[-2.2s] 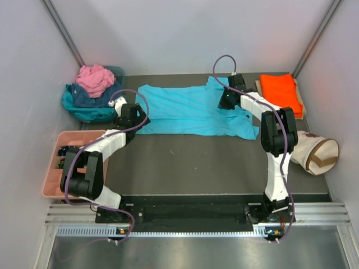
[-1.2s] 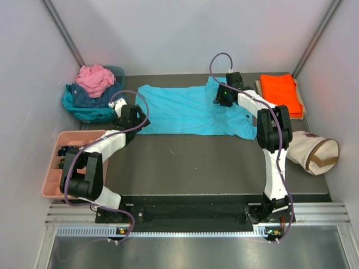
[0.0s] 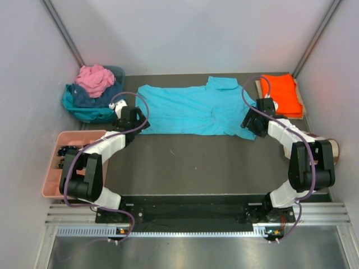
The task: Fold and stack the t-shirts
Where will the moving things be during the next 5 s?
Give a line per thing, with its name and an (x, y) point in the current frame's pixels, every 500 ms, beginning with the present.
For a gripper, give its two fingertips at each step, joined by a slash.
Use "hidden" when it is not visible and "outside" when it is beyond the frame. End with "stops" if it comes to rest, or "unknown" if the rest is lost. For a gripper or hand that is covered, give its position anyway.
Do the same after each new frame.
turquoise t-shirt: (197, 110) (197, 110) (197, 110) (197, 110) (197, 110) (197, 111) (196, 114) (197, 123) (197, 133) (197, 138) (196, 140)
robot's left gripper: (129, 132)/(145, 123) (129, 132)/(144, 123) (128, 134)/(143, 125) (121, 136)/(137, 127) (128, 136)/(141, 129) (134, 132)/(139, 129) (136, 133)/(136, 133) (133, 144)/(133, 144) (132, 153)/(132, 153) (129, 162)/(129, 162) (127, 163)/(127, 163)
robot's right gripper: (244, 127)/(255, 133) (246, 131)/(255, 136) (248, 135)/(252, 137) (250, 136)/(250, 136) (250, 136)/(250, 136) (250, 136)/(250, 136) (251, 139)/(251, 139) (257, 149)/(257, 149) (261, 162)/(261, 162) (261, 165)/(261, 165) (262, 166)/(263, 166)

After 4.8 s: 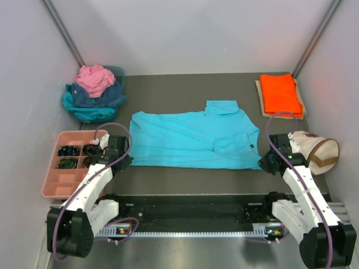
robot's left gripper: (128, 163)/(128, 163) (122, 170)/(131, 161) (116, 148)/(130, 136) (119, 135)/(135, 125) (122, 134)/(137, 124) (122, 134)/(137, 124) (121, 134)/(137, 124) (121, 134)/(136, 124) (121, 125)/(136, 115) (121, 127)/(137, 117) (122, 129)/(138, 119)
robot's right gripper: (262, 166)/(262, 166) (258, 163)/(267, 170) (254, 136)/(263, 142) (235, 88)/(244, 91) (231, 96)/(240, 98) (230, 102)/(239, 104) (231, 103)/(236, 104) (233, 104)/(233, 104) (233, 104)/(233, 104) (233, 101)/(233, 101) (234, 101)/(234, 101)

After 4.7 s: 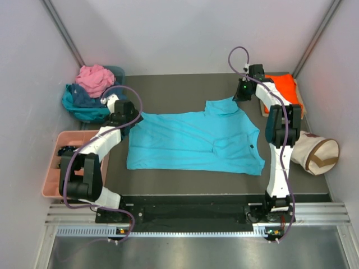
robot's left gripper: (121, 127)/(137, 117) (123, 123)/(139, 115) (126, 117)/(140, 110) (136, 116)/(140, 113) (138, 115)/(138, 115) (136, 110)/(136, 110) (134, 113)/(134, 113) (130, 109)/(131, 109) (125, 106)/(134, 102) (123, 103)/(133, 99) (125, 105)/(133, 102)
robot's right gripper: (234, 100)/(234, 100) (234, 101)/(234, 101) (234, 101)/(234, 101) (234, 101)/(234, 101) (233, 101)/(233, 101) (233, 101)/(233, 101) (243, 106)/(243, 106) stops

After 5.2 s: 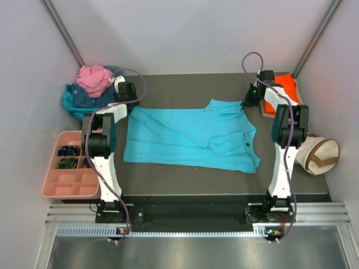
robot's left gripper: (126, 105)/(134, 101) (127, 106)/(135, 103) (128, 108)/(135, 104) (130, 109)/(135, 106) (132, 108)/(132, 108) (132, 107)/(132, 107) (131, 104)/(132, 103) (129, 102)/(130, 102) (125, 105)/(134, 100) (135, 100)/(145, 94) (140, 101)/(147, 97)
robot's right gripper: (242, 105)/(242, 105) (242, 105)/(242, 105) (242, 105)/(242, 105) (241, 105)/(241, 105) (241, 105)/(241, 105) (241, 105)/(241, 105) (241, 105)/(241, 105) (245, 98)/(245, 98) (248, 90)/(248, 90) (247, 94)/(247, 94) (247, 94)/(247, 94)

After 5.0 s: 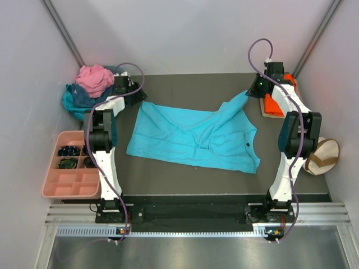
turquoise t-shirt: (197, 136) (197, 136) (197, 136) (197, 136) (197, 134) (196, 135) (195, 138) (194, 142) (194, 145) stops
robot's left gripper: (140, 100)/(147, 97) (142, 101)/(147, 98) (145, 100)/(145, 100) (142, 102)/(142, 102) (138, 97)/(138, 97) (138, 106)/(138, 106) (131, 102)/(131, 102) (131, 109)/(131, 109) (131, 117)/(131, 117) (129, 121)/(129, 121) (129, 121)/(129, 121)
robot's right gripper: (247, 94)/(247, 94) (247, 95)/(247, 95) (247, 95)/(247, 95) (247, 95)/(247, 95) (250, 98)/(250, 98) (255, 104)/(255, 104) (256, 117)/(256, 117) (257, 128)/(257, 128) (253, 143)/(253, 143) (255, 146)/(255, 146) (254, 148)/(254, 148)

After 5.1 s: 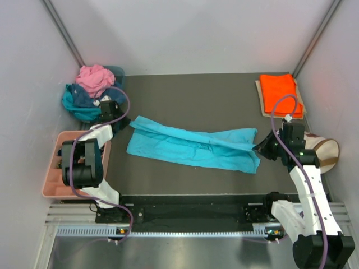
turquoise t-shirt: (194, 146) (194, 146) (194, 146) (195, 141) (196, 137) (197, 135) (198, 133) (198, 133) (197, 134) stops
robot's left gripper: (129, 121)/(129, 121) (131, 128)/(131, 128) (131, 128)/(131, 128) (134, 106)/(134, 106) (142, 98)/(142, 98) (145, 92)/(145, 92) (145, 92)/(145, 92) (145, 92)/(145, 92) (144, 95)/(144, 95) (143, 96)/(143, 96) (142, 98)/(142, 98)
robot's right gripper: (254, 148)/(254, 148) (253, 152)/(253, 152) (252, 150)/(252, 150) (254, 114)/(254, 114) (253, 107)/(253, 107) (255, 103)/(255, 103) (258, 96)/(258, 96) (256, 97)/(256, 97) (258, 108)/(258, 108) (259, 119)/(259, 119) (263, 119)/(263, 119)

